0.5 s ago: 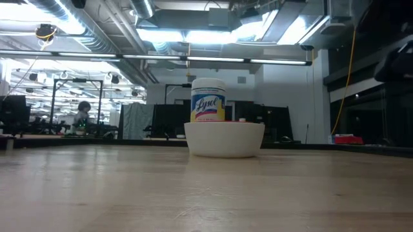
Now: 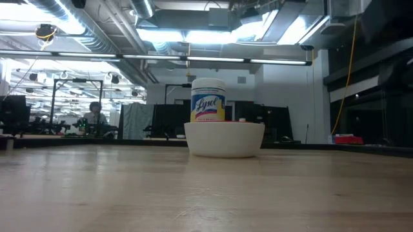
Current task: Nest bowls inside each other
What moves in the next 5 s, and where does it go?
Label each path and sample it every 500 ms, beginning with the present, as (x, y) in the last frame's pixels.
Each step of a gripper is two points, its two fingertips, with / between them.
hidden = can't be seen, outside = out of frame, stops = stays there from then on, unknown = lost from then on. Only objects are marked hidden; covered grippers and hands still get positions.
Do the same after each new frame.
translucent blue bowl: (393, 19) (330, 36) (266, 53) (215, 71) (215, 93) (220, 117) (217, 127) (214, 129) stops
large white bowl: (225, 139) (225, 139) (225, 139) (225, 139) (225, 139) (224, 139) (216, 139) stops
robot's left gripper: outside outside (100, 39)/(100, 39) (103, 51)/(103, 51) (107, 55)/(107, 55) (108, 56)/(109, 56) (108, 56)/(109, 56) (109, 56)/(109, 56) (111, 53)/(111, 53) (119, 55)/(119, 55) (115, 59)/(115, 58)
robot's right gripper: outside (392, 159)/(391, 159) (219, 97)/(219, 97) (237, 83)/(237, 83) (237, 109)/(237, 109) (235, 119)/(235, 119) (232, 125)/(233, 125) (217, 110)/(226, 114) (269, 41)/(269, 48) (304, 54)/(301, 58) (299, 77)/(298, 79)

